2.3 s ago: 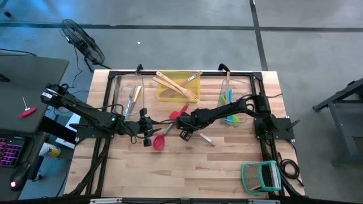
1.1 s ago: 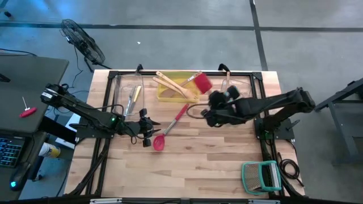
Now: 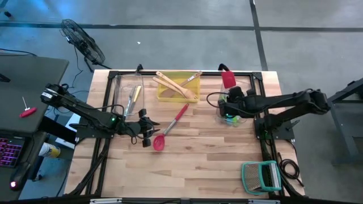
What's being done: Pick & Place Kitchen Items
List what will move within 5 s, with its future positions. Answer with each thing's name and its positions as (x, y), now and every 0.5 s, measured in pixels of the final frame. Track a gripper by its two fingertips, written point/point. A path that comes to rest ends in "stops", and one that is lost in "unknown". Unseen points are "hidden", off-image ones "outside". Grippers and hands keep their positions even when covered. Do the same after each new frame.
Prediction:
robot's left gripper: (160, 125)/(161, 129) (160, 125)/(161, 129) (160, 124)/(161, 129) (160, 124)/(161, 129) (160, 124)/(161, 129) (161, 130)/(161, 135) (146, 137)/(148, 141) (148, 138)/(151, 140) (156, 143)/(159, 145) (160, 145)/(163, 147) (162, 145)/(166, 146)
robot's right gripper: (230, 93)/(233, 92) (230, 96)/(232, 95) (229, 98)/(231, 98) (225, 99)/(232, 98) (222, 100)/(231, 98) (216, 103)/(223, 99) (205, 126)/(206, 115) (199, 129)/(199, 118) (201, 139)/(198, 128) (204, 145)/(200, 135) (207, 149)/(203, 138)

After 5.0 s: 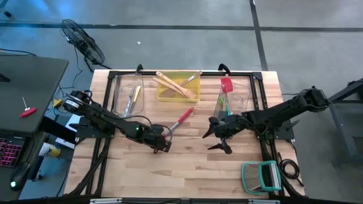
red slotted spoon: (172, 129) (172, 129) (172, 130) (173, 130) (173, 129) (177, 133) (183, 128) (185, 115) (184, 96) (189, 74) (187, 77)
robot's left gripper: (162, 145)/(166, 146) (161, 138)/(164, 140) (152, 139)/(156, 140) (151, 142)/(155, 144) (155, 146)/(159, 147) (158, 147)/(160, 148) (160, 142)/(161, 143) (165, 126)/(165, 127) (160, 105)/(161, 106) (162, 82)/(163, 83) (165, 85)/(165, 85)
robot's right gripper: (207, 149)/(203, 138) (207, 149)/(202, 138) (207, 149)/(202, 138) (207, 149)/(203, 138) (207, 150)/(203, 139) (208, 151)/(203, 141) (208, 151)/(203, 141) (213, 158)/(206, 148) (213, 161)/(206, 151) (209, 155)/(202, 145) (207, 150)/(201, 139)

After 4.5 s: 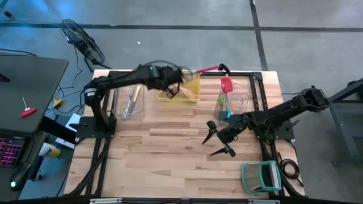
red slotted spoon: (189, 74) (187, 77) (187, 82) (184, 83) (183, 84) (183, 86) stops
robot's left gripper: (162, 82)/(163, 83) (165, 85)/(165, 85) (167, 91)/(167, 92) (164, 91)/(165, 91) (162, 93)/(163, 94) (162, 92)/(164, 94) (165, 89)/(167, 91) (163, 88)/(165, 90) (163, 90)/(165, 91) (165, 89)/(167, 91) (165, 87)/(166, 89)
robot's right gripper: (209, 155)/(202, 145) (207, 150)/(201, 139) (208, 146)/(201, 136) stops

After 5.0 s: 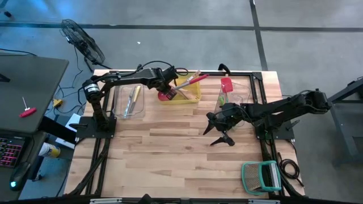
robot's left gripper: (165, 87)/(166, 89) (171, 83)/(173, 84) (171, 77)/(173, 79) (154, 89)/(156, 92) (147, 96)/(147, 96) (139, 102)/(139, 102) (144, 116)/(144, 116) (145, 119)/(145, 119) stops
robot's right gripper: (209, 144)/(203, 135) (209, 144)/(203, 135) (208, 141)/(202, 131) (213, 121)/(211, 114) (225, 120)/(225, 120) (232, 118)/(232, 118) (229, 116)/(229, 116) (226, 116)/(226, 116) stops

